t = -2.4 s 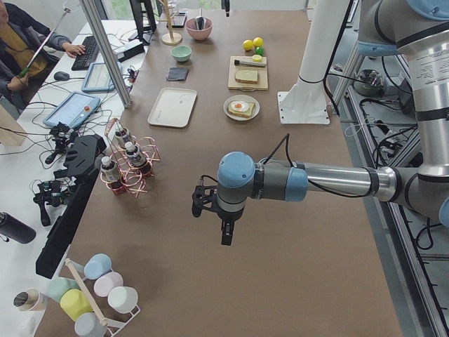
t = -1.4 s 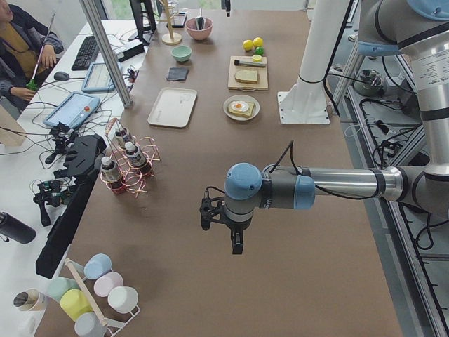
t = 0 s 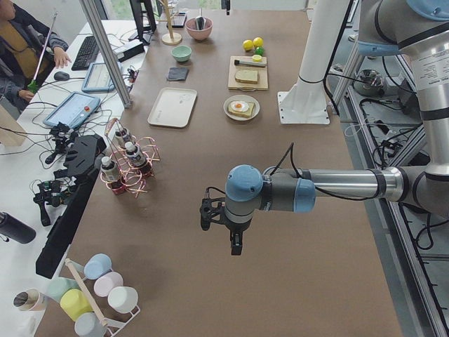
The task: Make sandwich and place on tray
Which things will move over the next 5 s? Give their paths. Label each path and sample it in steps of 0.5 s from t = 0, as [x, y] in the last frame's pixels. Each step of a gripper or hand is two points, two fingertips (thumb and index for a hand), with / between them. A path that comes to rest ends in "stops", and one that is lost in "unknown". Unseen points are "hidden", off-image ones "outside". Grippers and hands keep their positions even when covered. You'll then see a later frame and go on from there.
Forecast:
robot's left gripper: [234, 250]/[234, 224] [233, 248]/[233, 222] [231, 247]/[232, 221] [231, 247]/[232, 221] [230, 245]/[232, 220] [232, 246]/[234, 221] [233, 253]/[231, 227] [232, 243]/[232, 217] [230, 233]/[232, 208] [230, 233]/[233, 209] [225, 228]/[227, 204]
robot's right gripper: [229, 16]/[228, 9] [229, 16]/[228, 10] [230, 16]/[228, 10] [230, 16]/[229, 10] [232, 17]/[230, 11] [231, 17]/[230, 11] [231, 18]/[229, 13] [227, 28]/[227, 23] [228, 38]/[229, 35] [233, 48]/[235, 45] [239, 60]/[242, 57]

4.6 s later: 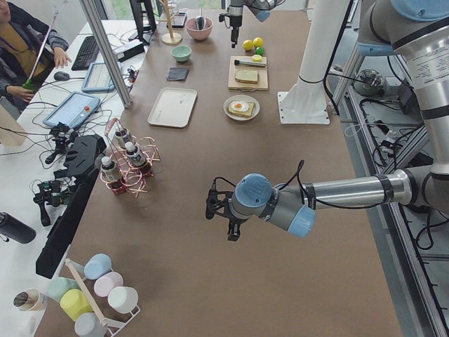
plain bread slice: [246, 76] [246, 76] [246, 76] [246, 76] [246, 77] [246, 77] [241, 76] [239, 78] [241, 89] [241, 98] [241, 102]
robot's left gripper: [230, 233]/[233, 209] [223, 226]/[226, 203] [220, 224]/[222, 200] [220, 223]/[223, 199] [221, 223]/[223, 200] stops
robot's right gripper: [234, 49]/[236, 46] [240, 62]/[243, 58] [246, 70]/[248, 66] [247, 74]/[248, 69] [247, 75]/[248, 71] [247, 74]/[247, 73] [243, 69]/[243, 69] [238, 70]/[238, 70] [240, 81]/[240, 81] [243, 92]/[243, 92] [242, 97]/[242, 96]

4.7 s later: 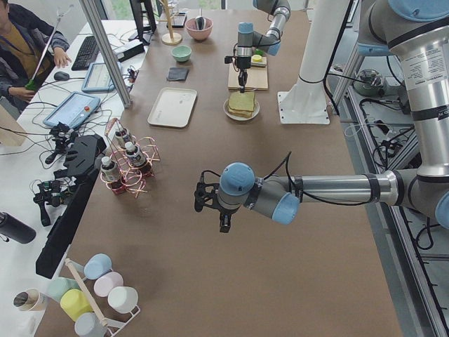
robot's left gripper: [223, 226]/[225, 202] [223, 226]/[225, 202] [223, 226]/[225, 202] [222, 226]/[224, 202] [222, 225]/[224, 202] [221, 224]/[223, 200] [217, 201]/[217, 178] [217, 168]/[218, 149] [229, 140]/[227, 124] [241, 124]/[239, 110] [242, 120]/[241, 107]
robot's right gripper: [242, 94]/[242, 94] [241, 98]/[241, 97] [241, 98]/[241, 98] [241, 98]/[242, 98] [241, 99]/[242, 98] [240, 98]/[243, 97] [236, 91]/[241, 89] [228, 80]/[234, 77] [224, 67]/[228, 65] [223, 59]/[226, 57] [224, 52]/[226, 49]

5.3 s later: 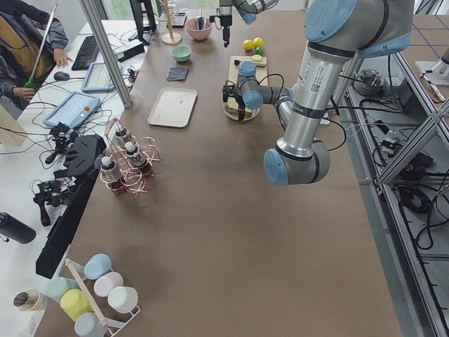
plain bread slice: [240, 104] [240, 104] [240, 104] [240, 104] [240, 104] [235, 103] [222, 101] [209, 98] [197, 99] [185, 101] [173, 103]
round white plate: [241, 107] [241, 107] [241, 107] [241, 107] [241, 107] [236, 106] [223, 104] [211, 101] [198, 102] [186, 104] [174, 106]
bread slice with fried egg: [241, 108] [241, 108] [241, 108] [241, 108] [241, 108] [236, 107] [223, 104] [211, 102] [198, 102] [186, 104] [174, 106]
human hand on the left: [29, 88]/[35, 91] [21, 63]/[26, 68] [12, 38]/[17, 46] outside outside outside outside [24, 83]/[28, 89] [26, 83]/[30, 89] [30, 83]/[34, 89] [33, 83]/[37, 89]
human hand on the right: [57, 65]/[64, 67] outside outside outside outside outside outside [38, 49]/[41, 58] [39, 54]/[41, 62] [41, 60]/[43, 69] [42, 67]/[44, 75]
robot's left gripper: [240, 121]/[240, 109] [238, 125]/[239, 114] [239, 125]/[240, 117] [240, 125]/[241, 118] [241, 123]/[241, 120] [242, 120]/[242, 120] [234, 115]/[234, 114] [218, 111]/[218, 110] [192, 110]/[192, 110] [178, 113]/[178, 113] [173, 117]/[173, 116]

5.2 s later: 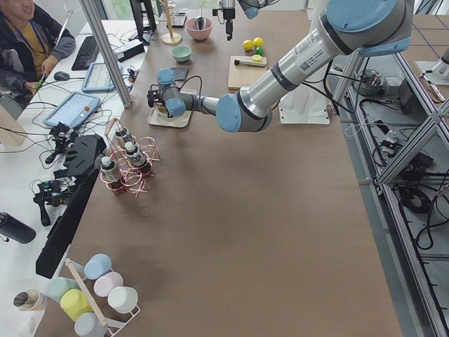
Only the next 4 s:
human hand on the left: [34, 84]/[38, 88] [34, 83]/[37, 89] [34, 83]/[37, 89] [33, 83]/[36, 89] [30, 84]/[36, 90] [29, 86]/[35, 93] [29, 89]/[33, 95] [26, 87]/[31, 94] [25, 86]/[30, 93]
robot's left gripper: [172, 117]/[172, 117] [171, 117]/[171, 113] [172, 116]/[172, 102] [176, 121]/[179, 106] [175, 139]/[182, 122] [175, 175]/[187, 157] [187, 222]/[199, 200] [206, 244]/[212, 219] [213, 247]/[219, 221]
robot's right gripper: [230, 42]/[232, 40] [229, 42]/[231, 40] [228, 40]/[230, 38] [225, 37]/[227, 34] [223, 29]/[224, 25] [225, 14]/[224, 9] [228, 8]/[226, 2] stops

